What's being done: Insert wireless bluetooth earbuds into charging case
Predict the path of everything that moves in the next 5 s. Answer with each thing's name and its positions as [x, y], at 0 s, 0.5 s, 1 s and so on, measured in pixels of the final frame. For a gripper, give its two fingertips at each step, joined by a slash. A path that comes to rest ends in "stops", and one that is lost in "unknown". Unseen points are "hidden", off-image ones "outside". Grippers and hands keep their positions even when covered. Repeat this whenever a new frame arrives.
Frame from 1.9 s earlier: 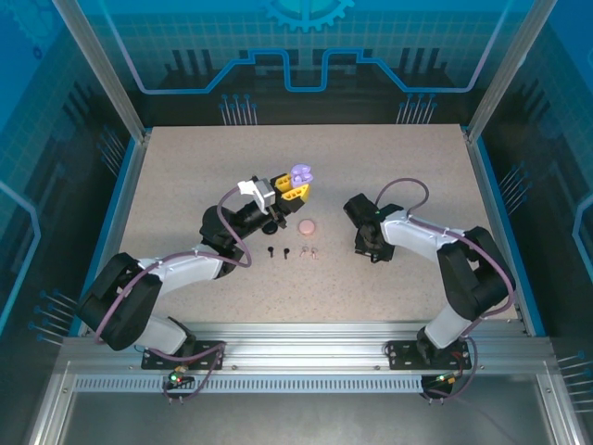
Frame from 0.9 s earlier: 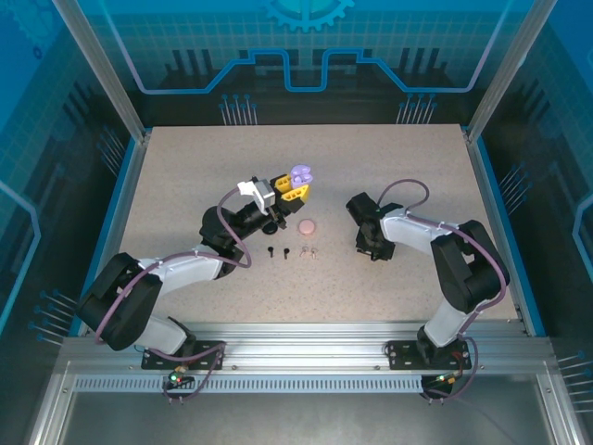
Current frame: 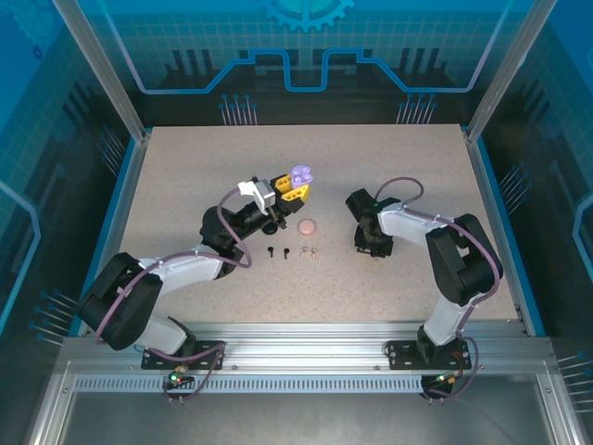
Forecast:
purple charging case: [301, 176] [301, 176] [301, 176] [301, 176] [301, 176] [301, 176] [301, 176] [302, 176] [306, 175] [312, 174] [313, 175]
purple earbud: hidden hidden hidden hidden [372, 256] [372, 256] [372, 256] hidden hidden hidden [320, 172]
robot's left gripper: [300, 174]/[305, 180] [300, 174]/[305, 180] [300, 174]/[305, 180] [300, 174]/[305, 180] [300, 174]/[305, 180] [300, 174]/[305, 180] [300, 174]/[305, 180] [300, 174]/[305, 180] [306, 170]/[311, 176] [312, 171]/[316, 178] [313, 172]/[317, 179]
robot's right gripper: [370, 249]/[378, 251] [368, 249]/[377, 252] [364, 250]/[377, 254] [364, 249]/[375, 252] [366, 253]/[376, 254] [366, 253]/[375, 254] [367, 253]/[372, 254] [367, 233]/[371, 234] [360, 174]/[364, 175] [337, 162]/[341, 163] [323, 159]/[327, 160]

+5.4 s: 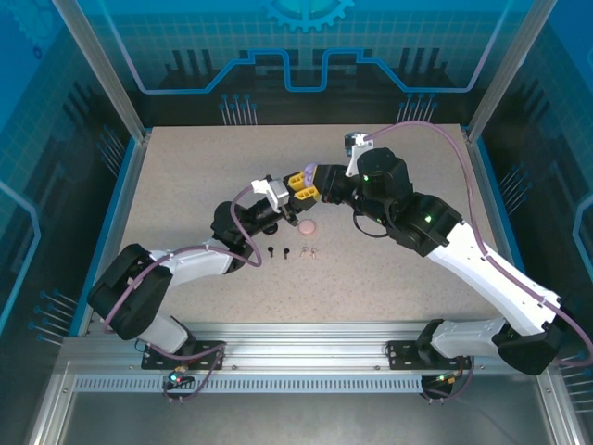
purple charging case: [314, 175] [315, 175] [315, 175] [317, 177] [320, 181] [324, 186] [329, 193] [341, 209] [347, 223] [361, 228] hidden
robot's left gripper: [313, 172]/[318, 178] [314, 172]/[319, 179] [314, 172]/[319, 179] [316, 174]/[321, 181] [318, 176]/[323, 182] [325, 182]/[329, 188] [330, 188]/[334, 193] [341, 210]/[346, 214] [345, 223]/[349, 225] [364, 232]/[369, 232] [372, 236]/[377, 235]
robot's right gripper: [320, 167]/[323, 167] [320, 171]/[324, 172] [323, 158]/[342, 162] [326, 132]/[342, 137] [319, 146]/[322, 146] [332, 173]/[333, 173] [352, 171]/[366, 176] [368, 192]/[389, 201] [382, 202]/[403, 212] [398, 212]/[420, 224] [393, 213]/[414, 224]

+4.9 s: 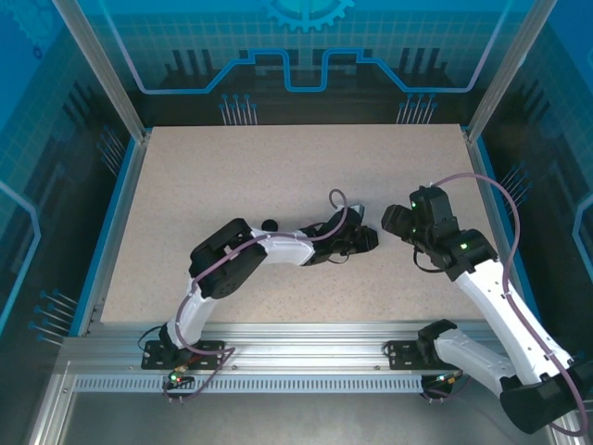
robot's left gripper: [371, 236]/[376, 235] [368, 242]/[373, 241] [364, 241]/[374, 241] [353, 233]/[368, 234] [330, 204]/[350, 208] [282, 183]/[316, 189] [258, 178]/[292, 178] [232, 185]/[262, 175] [219, 194]/[244, 178] [224, 195]/[248, 179] [228, 192]/[252, 177]
robot's right gripper: [394, 213]/[415, 224] [393, 210]/[414, 221] [392, 207]/[414, 219] [392, 209]/[417, 222] [388, 210]/[413, 222] [358, 215]/[385, 223] [335, 207]/[362, 213] [301, 205]/[328, 209] [289, 213]/[314, 218] [293, 216]/[316, 223] [296, 219]/[317, 226]

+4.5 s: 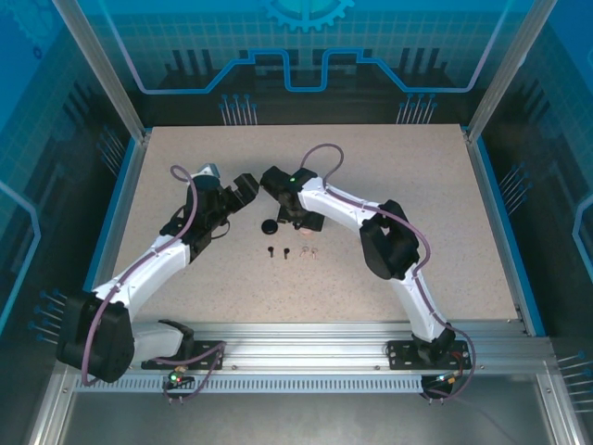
robot's left gripper: [224, 195]/[248, 179] [228, 192]/[252, 177] [229, 191]/[253, 176] [232, 191]/[255, 176] [245, 194]/[265, 182] [263, 196]/[279, 188] [285, 200]/[298, 195] [296, 197]/[307, 194] [301, 193]/[308, 192] [305, 189]/[310, 188] [308, 188]/[310, 187]
robot's right gripper: [293, 216]/[316, 223] [296, 220]/[317, 226] [297, 222]/[315, 229] [300, 223]/[313, 227] [305, 216]/[318, 221] [305, 188]/[317, 197] [310, 185]/[320, 196] [307, 185]/[317, 196] [305, 184]/[315, 195] [305, 182]/[315, 193] [306, 179]/[318, 194]

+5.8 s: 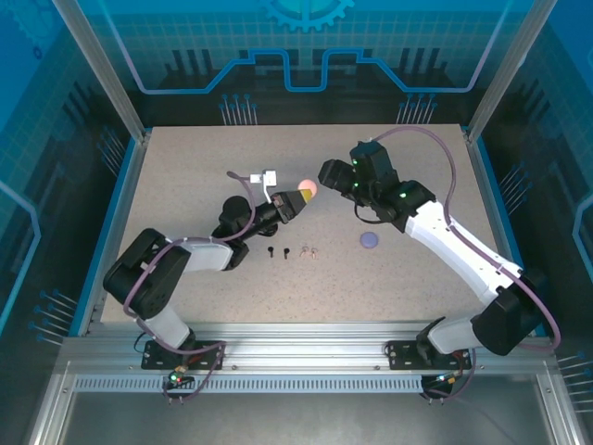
pink charging case: [307, 189] [307, 191] [306, 193] [306, 192] [307, 191] [306, 189] [304, 188] [308, 181] [314, 172] stops
robot's left gripper: [306, 187]/[308, 188] [306, 193]/[308, 194] [306, 192]/[309, 193] [304, 190]/[306, 192] [305, 190]/[307, 192] [306, 188]/[307, 190] [305, 188]/[307, 189] [304, 185]/[307, 188] [298, 180]/[306, 187] [291, 152]/[304, 165] [293, 160]/[304, 171]
robot's right gripper: [329, 169]/[349, 180] [313, 176]/[331, 177] [312, 187]/[327, 188] [327, 191]/[341, 192] [320, 187]/[331, 187] [317, 188]/[325, 189] [313, 187]/[316, 187] [313, 185]/[313, 185] [321, 181]/[321, 181] [331, 163]/[331, 163] [327, 165]/[327, 165]

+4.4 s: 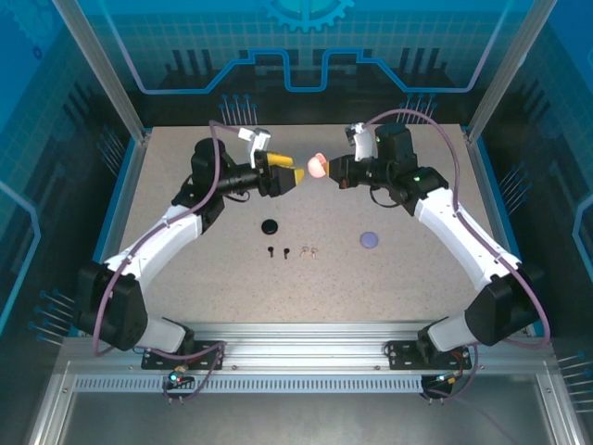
pink charging case: [318, 166] [316, 168] [312, 168] [308, 169] [304, 170] [303, 171] [301, 172] [288, 175] [272, 171] [258, 164] [244, 158]
robot's left gripper: [290, 157]/[303, 168] [291, 158]/[304, 169] [296, 166]/[305, 175] [298, 171]/[305, 178] [299, 171]/[304, 177] [302, 175]/[305, 178] [302, 176]/[304, 179] [287, 176]/[289, 178] [272, 171]/[275, 174] [254, 161]/[259, 163] [244, 157]/[248, 158]
robot's right gripper: [330, 165]/[330, 165] [328, 164]/[328, 164] [322, 165]/[322, 165] [316, 164]/[316, 164] [313, 167]/[313, 167] [312, 167]/[312, 167] [310, 167]/[316, 165] [321, 174]/[337, 170] [312, 221]/[332, 221] [290, 242]/[308, 247] [296, 246]/[308, 252]

